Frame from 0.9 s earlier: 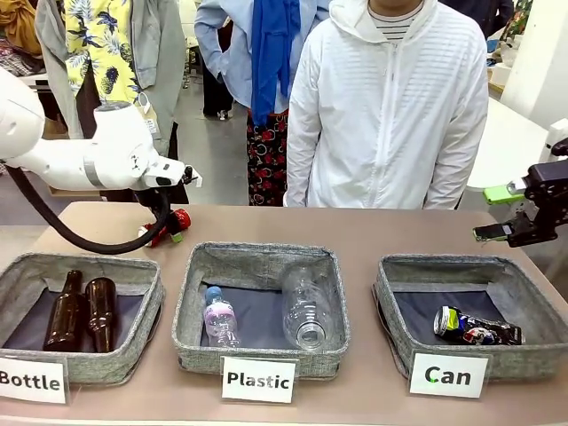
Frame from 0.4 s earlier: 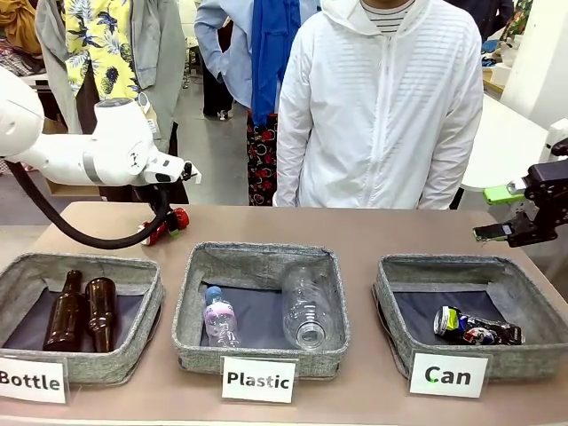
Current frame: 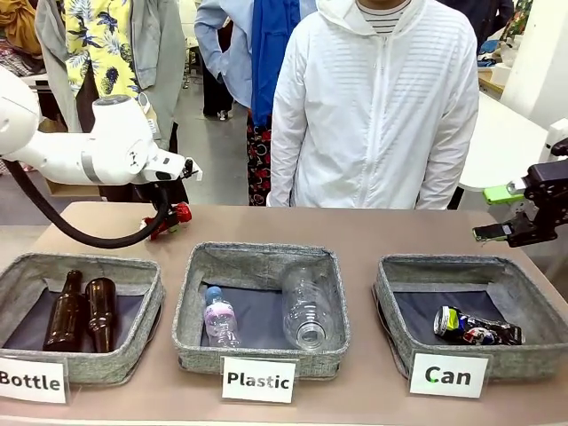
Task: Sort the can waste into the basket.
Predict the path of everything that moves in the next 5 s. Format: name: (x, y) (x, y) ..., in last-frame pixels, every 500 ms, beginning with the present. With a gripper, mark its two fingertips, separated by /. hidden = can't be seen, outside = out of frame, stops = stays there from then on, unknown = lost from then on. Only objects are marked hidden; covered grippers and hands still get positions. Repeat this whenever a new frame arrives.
crushed red can: (166, 221) (163, 206) (81, 233) (88, 232) (207, 233) (355, 235) (440, 249) (434, 280) (441, 308) (448, 318) (448, 318)
crushed black can: (477, 329) (477, 329) (477, 329) (477, 329) (477, 329) (477, 329) (479, 331) (484, 336) stops
robot's left gripper: (173, 231)/(169, 226) (168, 218)/(167, 212) (92, 246)/(94, 240) (101, 248)/(104, 239) (247, 198)/(247, 187) (412, 209)/(411, 200) (457, 276)/(457, 267) (454, 272)/(456, 255) (448, 270)/(452, 241) (421, 220)/(417, 196) (269, 227)/(265, 219)
robot's right gripper: (475, 235)/(484, 196) (475, 234)/(484, 196) (475, 234)/(485, 196) (475, 234)/(485, 196) (541, 253)/(532, 217) outside outside outside outside outside (548, 238)/(536, 206)

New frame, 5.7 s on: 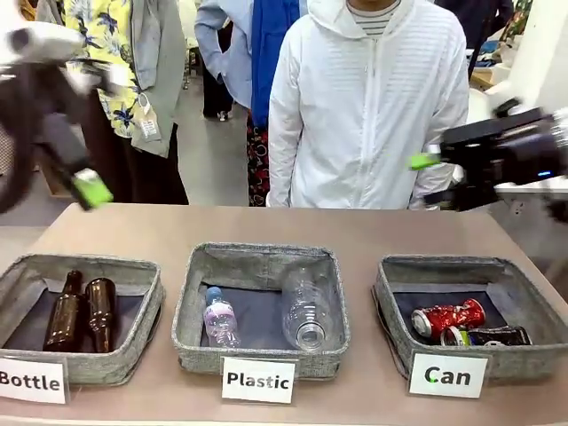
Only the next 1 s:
robot's left gripper: (101, 203)/(94, 208) (50, 204)/(43, 223) (40, 195)/(34, 213)
robot's right gripper: (420, 202)/(409, 165) (358, 219)/(362, 177) (356, 216)/(359, 175)

